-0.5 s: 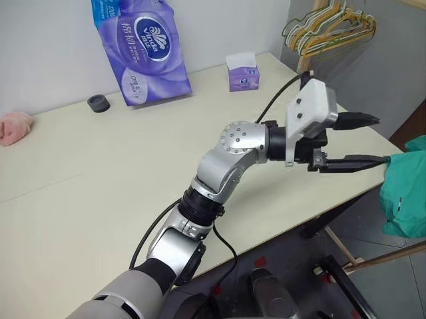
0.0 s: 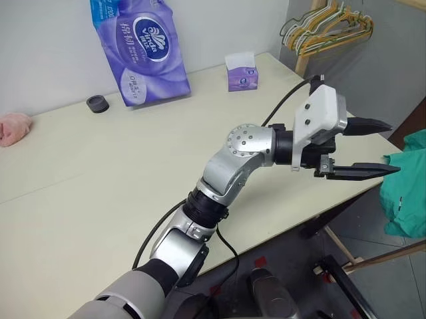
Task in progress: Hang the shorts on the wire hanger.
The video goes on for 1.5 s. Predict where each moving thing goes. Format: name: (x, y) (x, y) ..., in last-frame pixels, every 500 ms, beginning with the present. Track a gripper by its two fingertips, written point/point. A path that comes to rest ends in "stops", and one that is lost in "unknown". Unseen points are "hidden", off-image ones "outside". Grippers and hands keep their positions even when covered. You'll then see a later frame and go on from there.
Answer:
left gripper: (393, 128)/(401, 169) (339, 124)/(350, 156) (285, 119)/(300, 142) (204, 119)/(234, 130)

